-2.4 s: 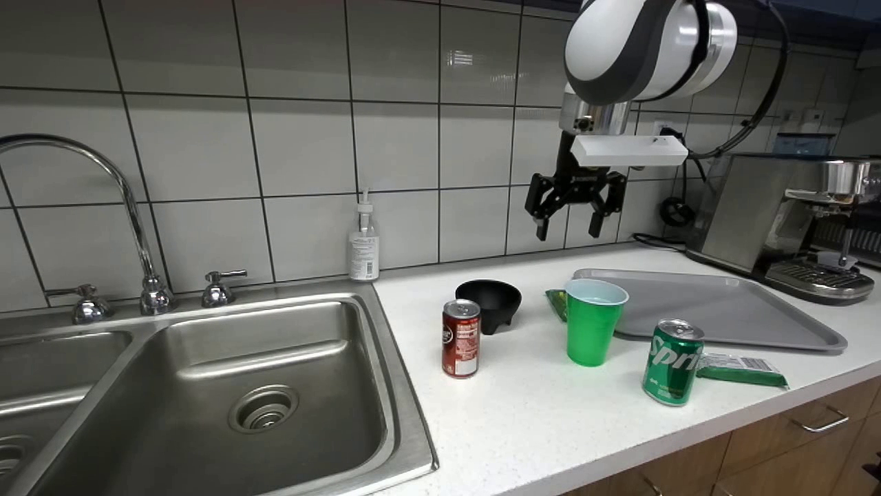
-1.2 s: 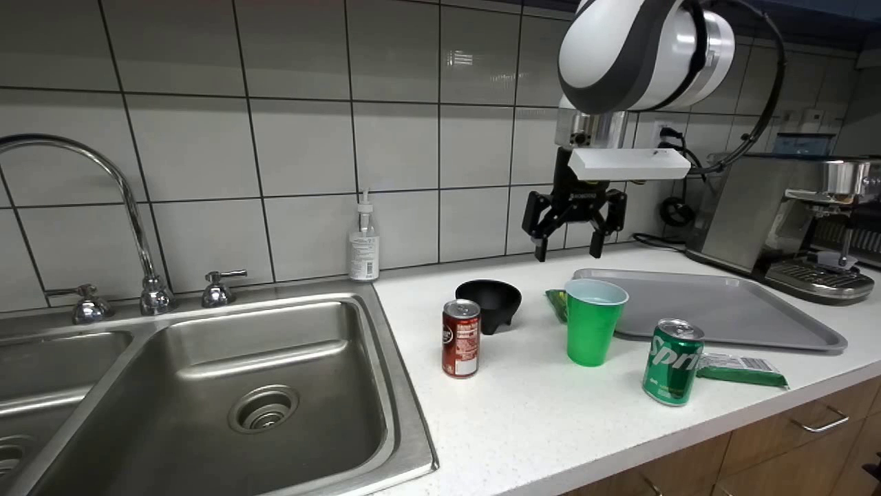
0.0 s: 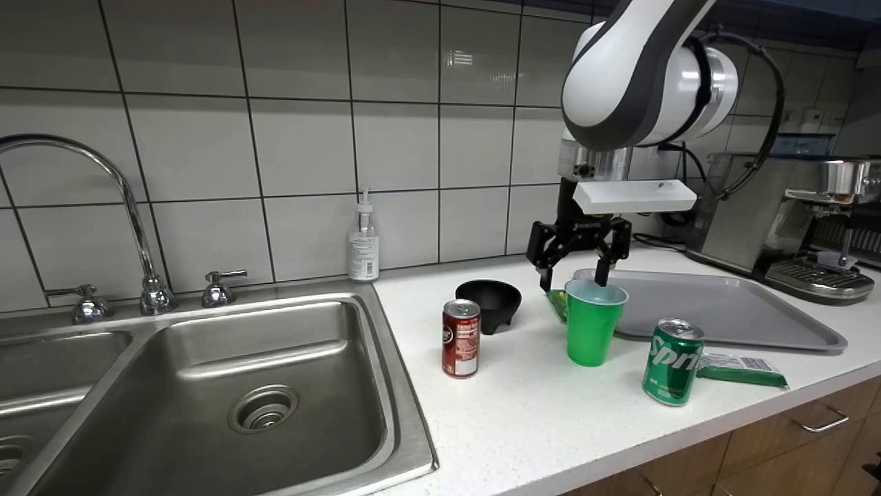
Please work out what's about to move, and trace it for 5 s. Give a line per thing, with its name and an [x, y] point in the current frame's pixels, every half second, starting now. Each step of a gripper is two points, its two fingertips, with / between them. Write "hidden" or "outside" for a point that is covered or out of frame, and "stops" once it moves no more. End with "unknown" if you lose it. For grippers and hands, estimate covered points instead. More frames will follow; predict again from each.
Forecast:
green plastic cup: [593, 321] [593, 321] [593, 322] [591, 321] [578, 313] [580, 290] [601, 272] [631, 259] [659, 255] [687, 253] [713, 251]
gripper: [597, 283]/[547, 289] [591, 292]/[542, 299] [576, 302]/[554, 305] [566, 303]/[564, 303] [561, 290]/[558, 290] [562, 268]/[559, 268] [587, 250]/[584, 250] [616, 239]/[614, 240] [643, 233]/[640, 233] [672, 233]/[669, 233] [695, 233]/[692, 234]

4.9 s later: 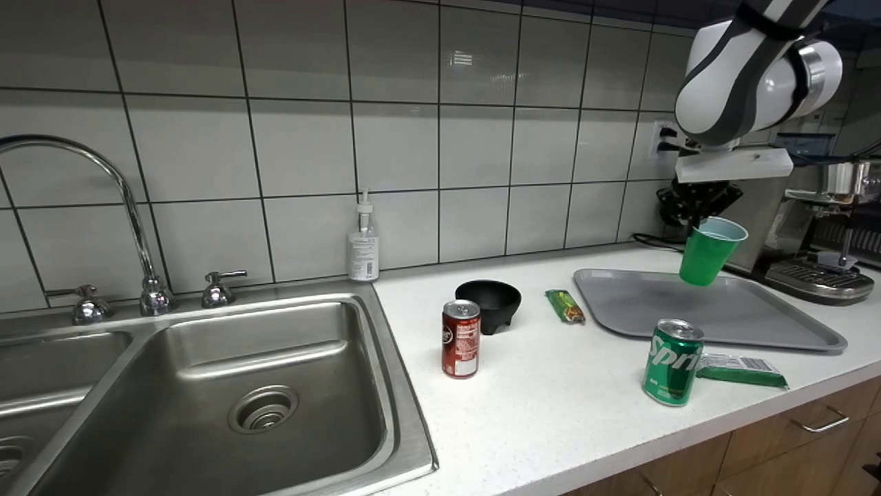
green plastic cup: [710, 251] [725, 253] [723, 263] [716, 270] stops
gripper: [692, 233]/[689, 234] [708, 235]/[705, 235] [707, 246]/[704, 246] [700, 255]/[692, 255] [708, 246]/[672, 247] [688, 225]/[641, 228] [650, 233]/[605, 236] [623, 247]/[578, 250] [611, 261]/[566, 263] [603, 280]/[557, 280] [598, 292]/[552, 290]

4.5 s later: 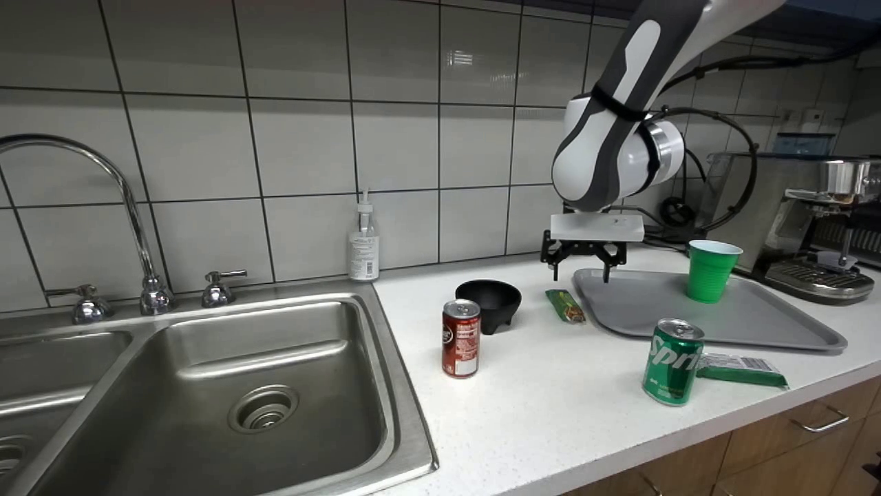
green and yellow granola bar: [566, 306] [566, 306] [566, 306] [566, 306] [565, 306] [565, 301] [569, 283] [588, 278] [610, 274] [617, 278] [622, 285]
gripper: [603, 279]/[558, 279] [598, 291]/[553, 290] [590, 298]/[546, 295] [586, 302]/[544, 299] [574, 306]/[553, 304] [572, 303]/[555, 301] [576, 285]/[560, 283] [598, 275]/[582, 273] [618, 273]/[602, 271] [626, 276]/[609, 274] [630, 284]/[614, 282]

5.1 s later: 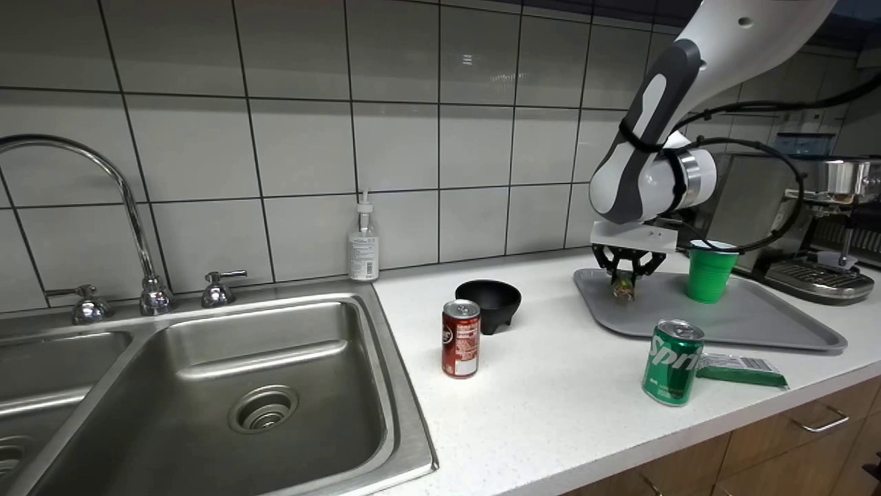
gripper: [632, 286]/[615, 284] [641, 286]/[608, 282] [641, 279]/[596, 273] [640, 277]/[593, 270] [652, 287]/[599, 279] [671, 305]/[612, 295] [696, 319]/[631, 310] [715, 332]/[646, 323] [720, 338]/[648, 329] [718, 340]/[646, 332] [705, 345]/[658, 339]

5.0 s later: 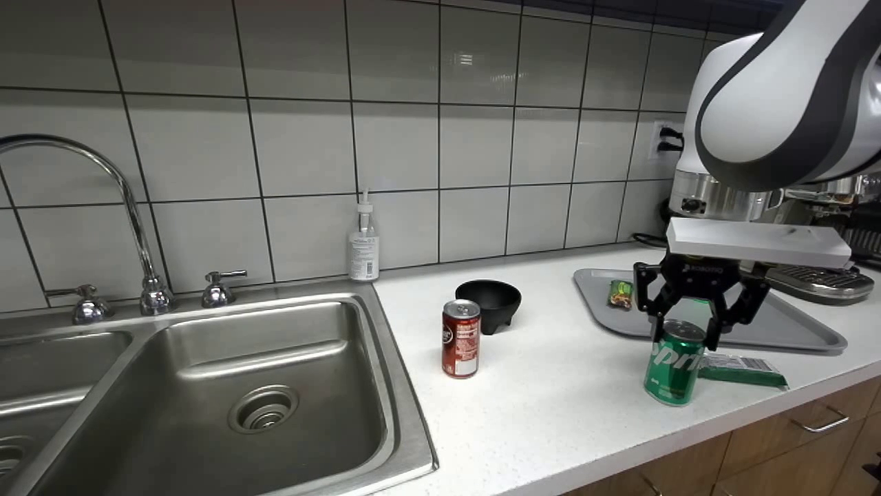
green Sprite can: [674, 362] [673, 357] [670, 338] [668, 316] [666, 298] [665, 291] [662, 287] [653, 294] [646, 299] stops
gripper: [705, 345]/[658, 339] [704, 341]/[656, 335] [698, 322]/[652, 316] [699, 301]/[654, 294] [696, 284]/[653, 277] [693, 278]/[653, 271] [687, 279]/[649, 273] [674, 283]/[638, 278] [675, 281]/[628, 276] [676, 275]/[623, 269] [679, 273]/[624, 266]

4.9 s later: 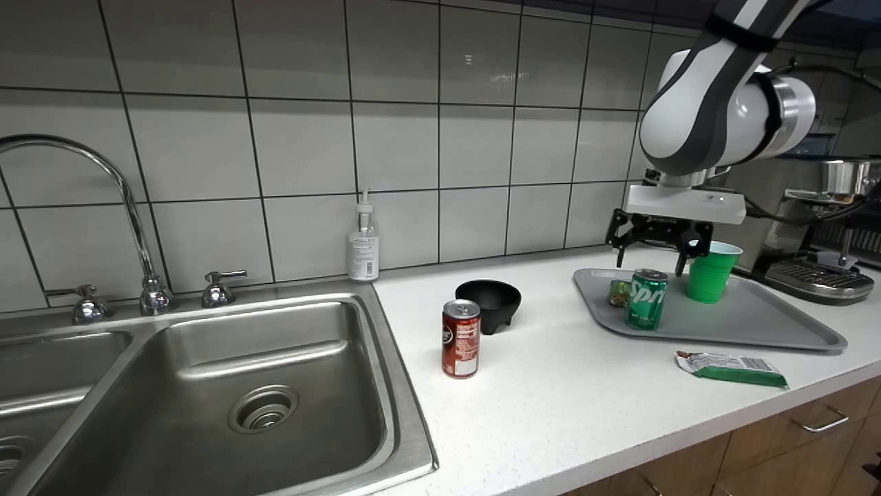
gripper: [675, 272]/[621, 266] [696, 276]/[637, 269] [722, 286]/[656, 278] [752, 303]/[679, 290] [769, 323]/[693, 306] [787, 338]/[708, 319] [797, 349]/[719, 329] [793, 360]/[718, 339] [785, 374]/[712, 352] stops

